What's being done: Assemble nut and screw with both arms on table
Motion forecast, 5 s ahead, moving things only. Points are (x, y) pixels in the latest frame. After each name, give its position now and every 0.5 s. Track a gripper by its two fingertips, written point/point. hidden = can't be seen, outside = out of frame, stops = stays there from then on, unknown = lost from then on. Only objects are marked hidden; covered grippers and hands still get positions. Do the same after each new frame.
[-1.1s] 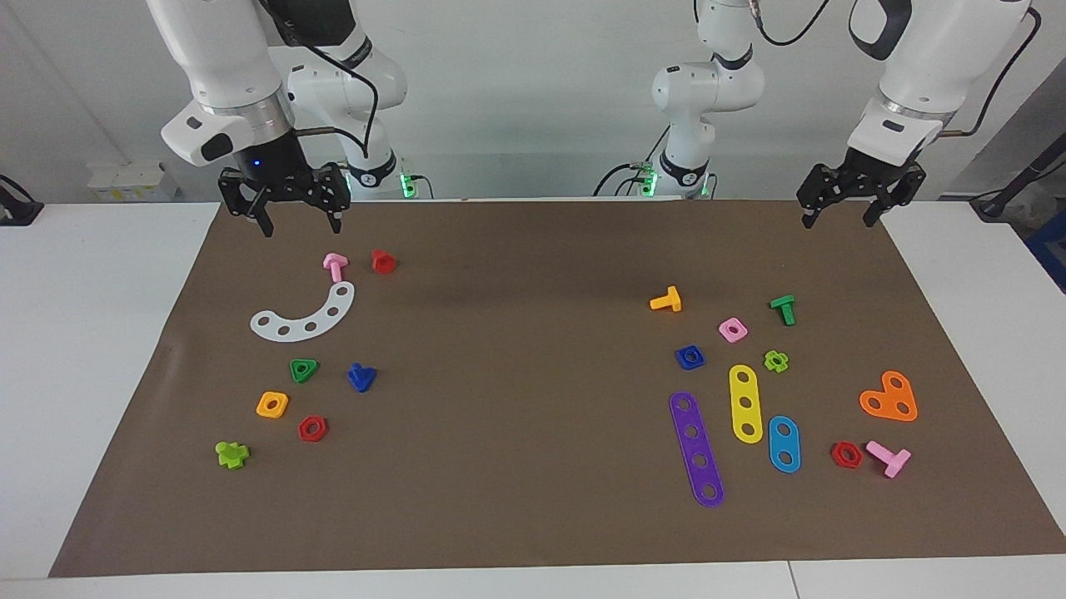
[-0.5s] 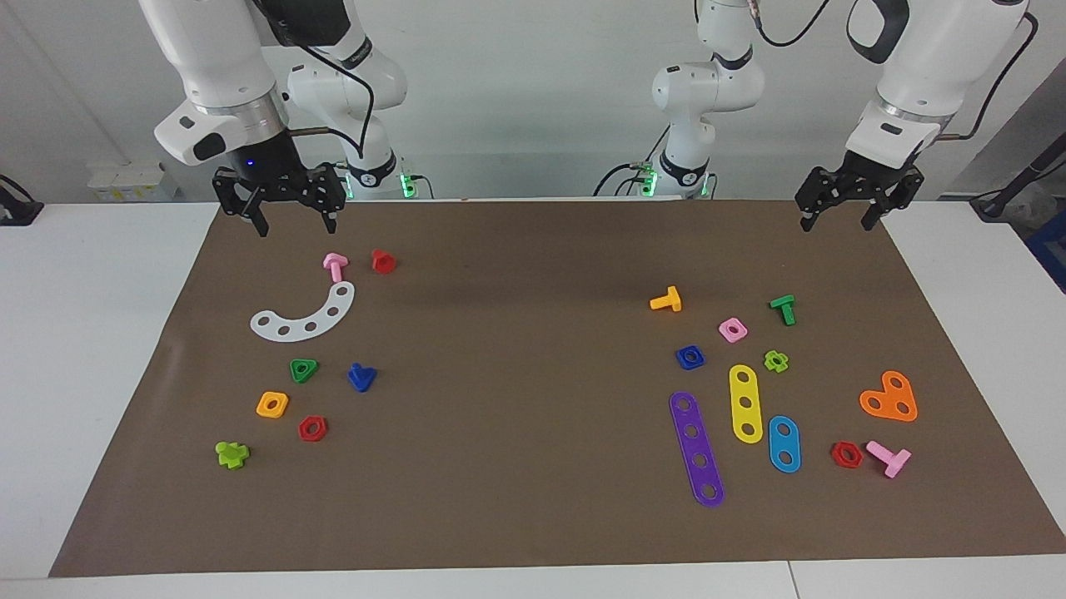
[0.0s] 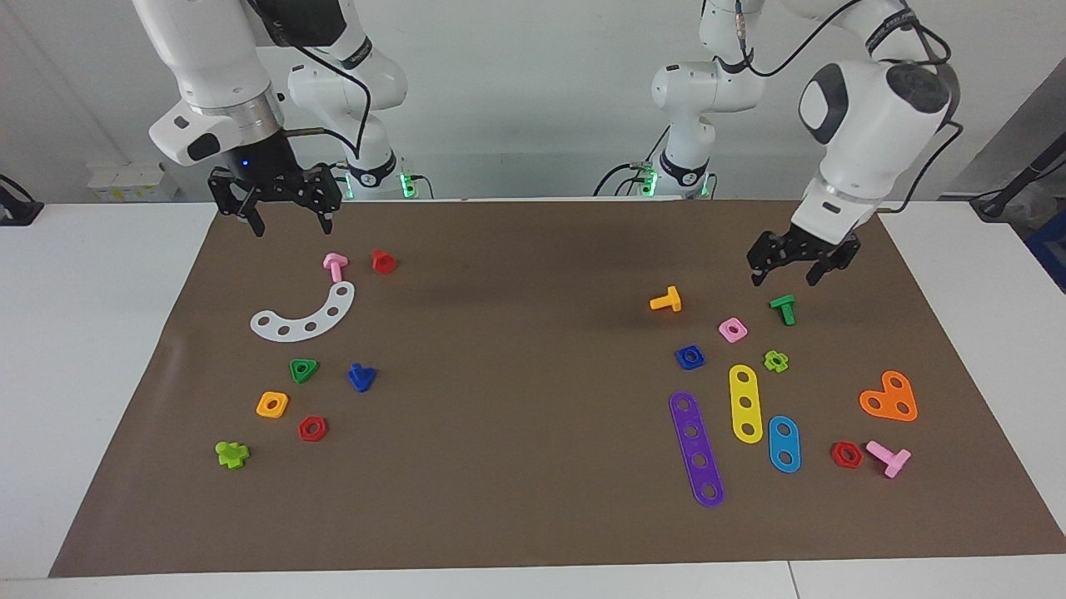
blue screw: (361, 378) (361, 378) (361, 378) (361, 378) (361, 378) (363, 378) (369, 378) (445, 361) (498, 344) (512, 340) (525, 336)
blue square nut: (690, 356) (690, 356) (690, 356) (694, 358) (701, 362) (706, 365) (706, 368) (718, 372) (713, 376) (702, 377) (679, 374)
robot's left gripper: (759, 283)/(809, 282) (695, 345)/(737, 340) (673, 362)/(708, 357) (682, 365)/(702, 362) (687, 369)/(708, 365) (695, 373)/(716, 369) (696, 375)/(718, 371) (708, 379)/(731, 375) (709, 382)/(732, 378) (706, 383)/(729, 379) (670, 381)/(694, 379)
robot's right gripper: (263, 232)/(326, 230) (272, 256)/(333, 254) (291, 311)/(348, 308) (317, 366)/(368, 363) (339, 373)/(381, 370) (349, 372)/(375, 370) (360, 372)/(369, 372) (437, 356)/(446, 356) (506, 331)/(515, 331) (520, 332)/(529, 332) (485, 322)/(529, 325)

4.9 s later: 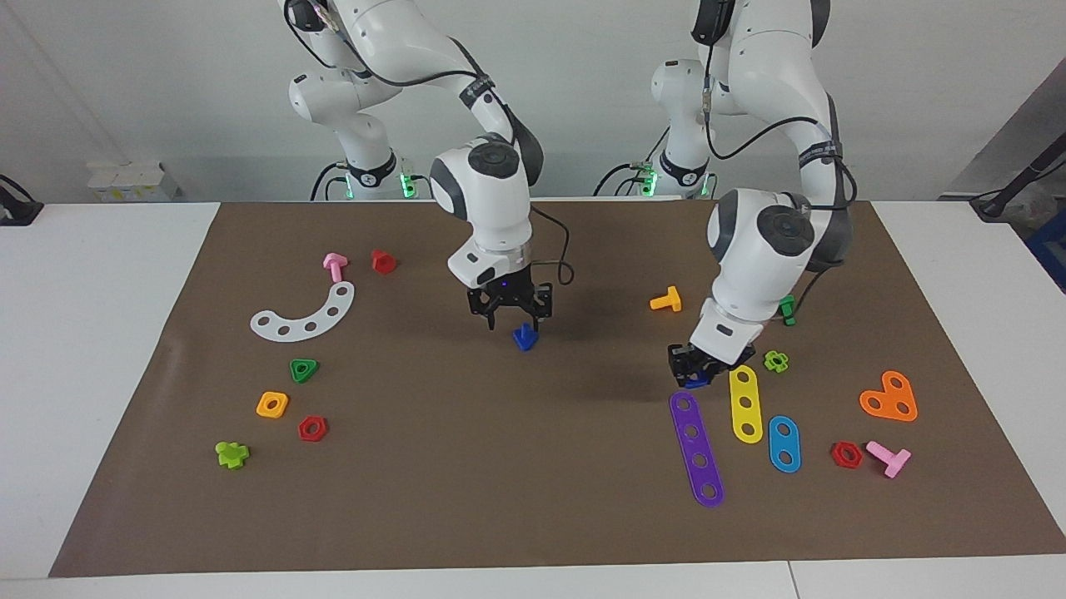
blue square nut: (693, 378) (603, 355) (546, 336) (531, 325) stops
robot's left gripper: (684, 383)/(707, 380) (587, 360)/(611, 359) (523, 342)/(547, 343) (514, 330)/(537, 331) (515, 328)/(538, 329) (514, 326)/(535, 326) (505, 326)/(549, 327) (621, 349)/(670, 342) (773, 303)/(819, 296) (830, 261)/(881, 252) (831, 255)/(884, 248)
robot's right gripper: (495, 328)/(533, 330) (398, 299)/(451, 305) (308, 287)/(364, 292) (254, 267)/(316, 269) (255, 258)/(318, 259) (262, 256)/(323, 259) (273, 250)/(332, 251) stops

